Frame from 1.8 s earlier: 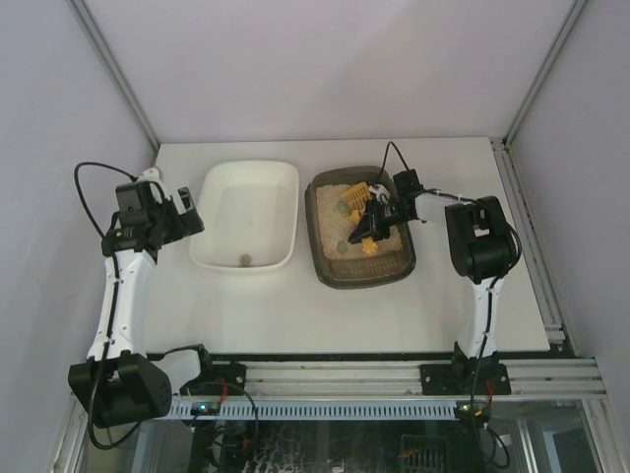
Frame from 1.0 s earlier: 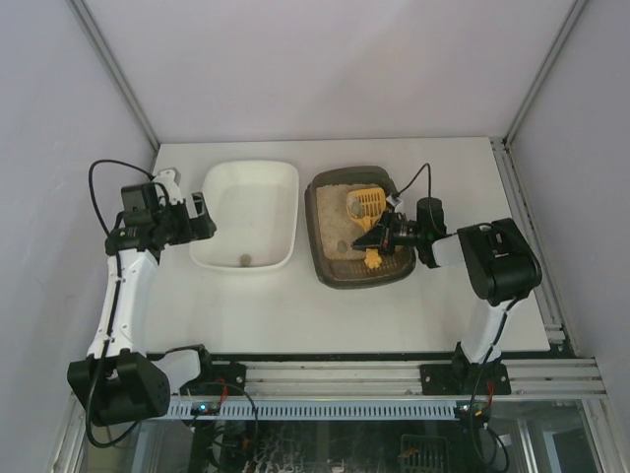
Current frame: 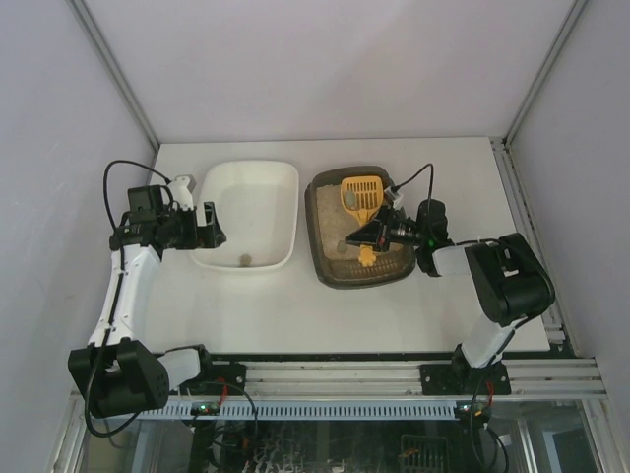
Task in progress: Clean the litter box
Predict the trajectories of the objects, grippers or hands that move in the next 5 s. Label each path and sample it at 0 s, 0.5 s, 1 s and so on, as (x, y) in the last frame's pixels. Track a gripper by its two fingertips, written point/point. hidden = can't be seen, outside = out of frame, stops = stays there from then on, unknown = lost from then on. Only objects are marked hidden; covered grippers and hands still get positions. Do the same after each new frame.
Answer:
orange slotted litter scoop: (363, 212) (359, 211) (362, 209) (367, 201) (367, 192) (358, 177) (340, 208) (302, 194) (273, 209) (271, 221) (278, 212)
grey-green litter clump: (350, 198) (347, 199) (356, 197) (361, 188) (358, 178) (346, 161) (328, 196) (291, 184) hidden hidden (265, 244)
robot's left gripper: (194, 238)/(225, 238) (196, 239)/(226, 239) (197, 239)/(228, 239) (201, 239)/(231, 240) (203, 239)/(233, 240) (203, 239)/(233, 241) (203, 239)/(233, 241) (168, 231)/(200, 228) (166, 233)/(198, 230) (168, 237)/(199, 235) (166, 237)/(199, 235)
robot's right gripper: (345, 238)/(345, 239) (342, 235)/(342, 236) (344, 230)/(344, 231) (349, 221)/(349, 222) (349, 216)/(349, 218) (337, 207)/(338, 208) (331, 229)/(331, 230) (295, 223)/(296, 223) (281, 244)/(284, 242) (298, 243)/(300, 241) (302, 236)/(303, 234)

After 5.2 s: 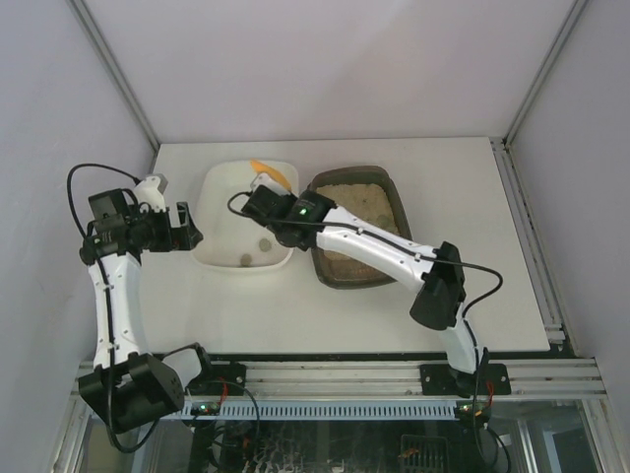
orange slotted litter scoop: (285, 199) (358, 220) (362, 234) (380, 230) (377, 222) (374, 214) (373, 211) (370, 211) (369, 215) (370, 223) (368, 224)
grey-green litter clump: (383, 222) hidden hidden hidden hidden hidden hidden hidden hidden hidden (359, 211)
robot's left gripper: (169, 236)/(201, 236) (196, 235)/(226, 238) (183, 236)/(217, 233) (182, 236)/(216, 233) (182, 235)/(216, 232) (183, 234)/(217, 230) (185, 235)/(218, 231) (186, 236)/(219, 232) (186, 236)/(219, 232) (187, 242)/(220, 238) (184, 242)/(218, 238)
robot's right gripper: (311, 220)/(313, 218) (374, 254)/(377, 253) (382, 265)/(385, 264) (392, 259)/(395, 259) (385, 259)/(388, 259) (369, 251)/(371, 251) (366, 249)/(369, 249) (357, 243)/(359, 244) (356, 247)/(357, 248) (362, 249)/(364, 250) (352, 255)/(353, 256)

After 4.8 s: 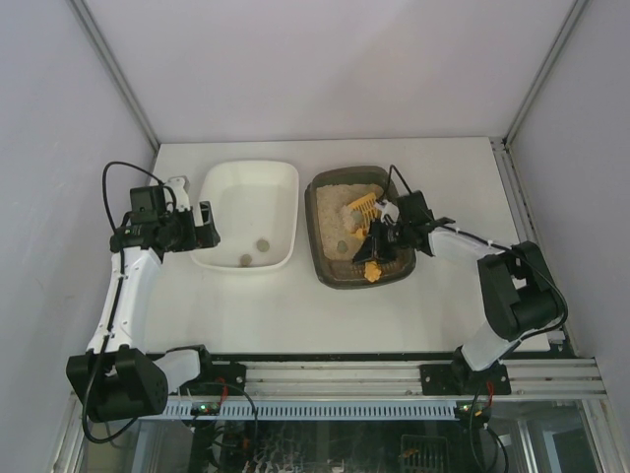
orange slotted litter scoop: (367, 228) (370, 219) (372, 216) (367, 215) (361, 215) (354, 219) (353, 216) (351, 218) (343, 215) (323, 218) (297, 225)
grey-green litter clump: (356, 216) (362, 203) (362, 199) (356, 200) (349, 202) (342, 208) (341, 205) (338, 208) (331, 205) hidden hidden
robot's left gripper: (185, 242)/(218, 238) (191, 245)/(223, 245) (191, 248)/(223, 250) (191, 249)/(223, 250) (192, 250)/(224, 252) (194, 250)/(225, 251) (198, 251)/(229, 253) (198, 251)/(229, 253) (198, 251)/(229, 254) (187, 249)/(220, 252) (163, 251)/(197, 250)
robot's right gripper: (354, 261)/(356, 261) (351, 244)/(351, 245) (351, 241)/(351, 242) (343, 247)/(344, 248) (340, 241)/(340, 242) (337, 243)/(337, 244) (337, 246)/(337, 248) (336, 248)/(336, 249) (333, 245)/(333, 246) (302, 240)/(303, 241) (285, 249)/(288, 247)

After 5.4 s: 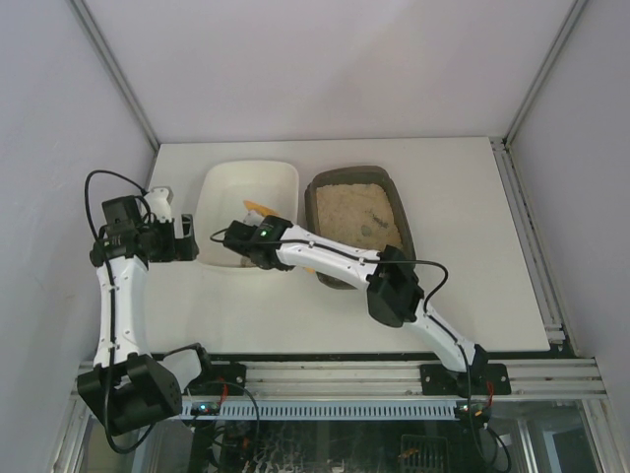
orange slotted litter scoop: (277, 231) (327, 231) (378, 231) (373, 227) (372, 223) (372, 221) (367, 224) (372, 228) (372, 232) (365, 216) (357, 218)
grey-green litter clump: (366, 231) hidden hidden hidden hidden hidden hidden hidden (361, 222) (354, 201) (346, 205)
robot's left gripper: (162, 251)/(197, 250) (182, 244)/(215, 246) (200, 243)/(231, 244) (202, 241)/(232, 242) (203, 241)/(233, 242) (205, 241)/(235, 243) (206, 242)/(236, 244) (207, 245)/(236, 246) stops
robot's right gripper: (305, 252)/(306, 250) (338, 243)/(340, 241) (377, 269)/(380, 269) (366, 269)/(369, 270) (369, 263)/(372, 264) (359, 258)/(361, 259) (351, 256)/(353, 257) (357, 258)/(359, 259) (358, 267)/(360, 268) (349, 248)/(350, 248) (336, 240)/(337, 241)

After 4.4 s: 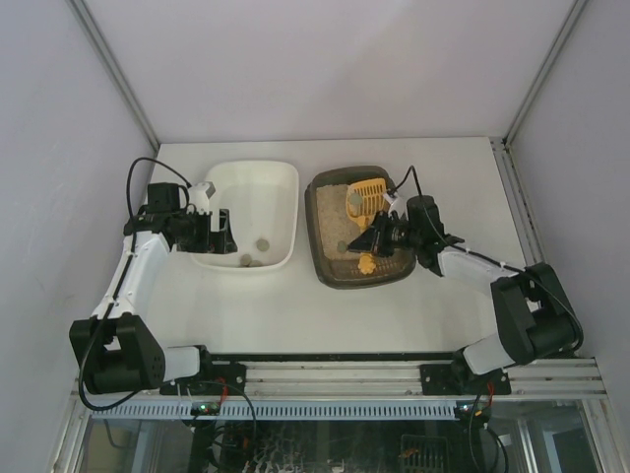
orange slotted litter scoop: (366, 216) (358, 218) (354, 218) (354, 218) (354, 212) (353, 209) (319, 207) (287, 211) (278, 228) (407, 168) (436, 181)
grey-green litter clump: (355, 200) (347, 205) (343, 206) (343, 206) (344, 200) (350, 200) (318, 203) (263, 214) (217, 241) (216, 241) hidden
robot's left gripper: (207, 247)/(236, 248) (206, 248)/(235, 250) (205, 249)/(235, 251) (205, 250)/(235, 251) (206, 250)/(235, 252) (206, 250)/(236, 252) (193, 250)/(223, 249) (181, 247)/(209, 243) (175, 249)/(205, 245) (220, 198)/(255, 195) (304, 201)/(336, 196)
robot's right gripper: (349, 246)/(350, 247) (336, 241)/(337, 242) (330, 242)/(331, 243) (334, 243)/(334, 244) (335, 241)/(335, 243) (335, 239)/(335, 240) (308, 241)/(309, 242) (273, 253)/(276, 252) (299, 256)/(301, 254) (383, 192)/(386, 192) (410, 222)/(413, 223)

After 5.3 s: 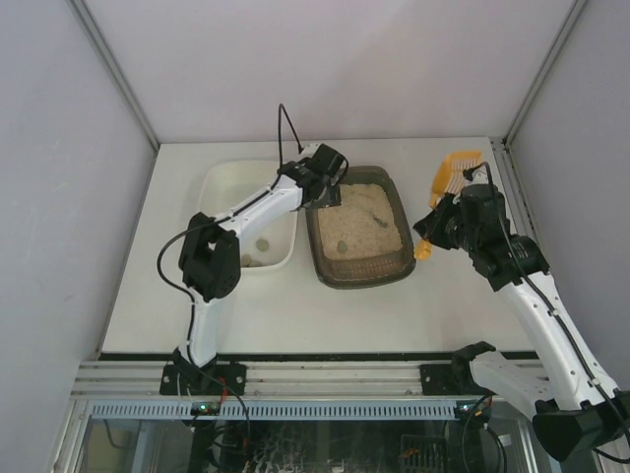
orange slotted litter scoop: (448, 194) (451, 197) (454, 199) (473, 205) (503, 213) (515, 227) (518, 239) (510, 227) (463, 201) (359, 200) hidden
brown litter box with sand: (359, 228) (361, 228) (363, 228) (365, 238) (369, 257) (359, 262) (358, 251) stops
grey-green litter clump: (342, 246) (343, 245) (344, 244) (346, 247) (349, 252) (346, 251) hidden hidden (365, 236) hidden hidden
robot's left gripper: (302, 206)/(330, 203) (311, 209)/(330, 209) (315, 199)/(321, 201) (342, 191)/(346, 194) (377, 202)/(378, 205) (403, 231)/(400, 234) (410, 252)/(406, 254) (419, 239)/(388, 254) (329, 101)/(340, 146) (196, 168)/(233, 167) (212, 203)/(244, 196)
robot's right gripper: (417, 226)/(420, 227) (420, 230)/(422, 231) (416, 230)/(418, 231) (442, 226)/(444, 228) (466, 235)/(468, 236) (475, 247)/(477, 249) (476, 260)/(478, 262) (465, 256)/(467, 258) (433, 211)/(436, 211) (396, 224)/(397, 221) (399, 245)/(400, 242)

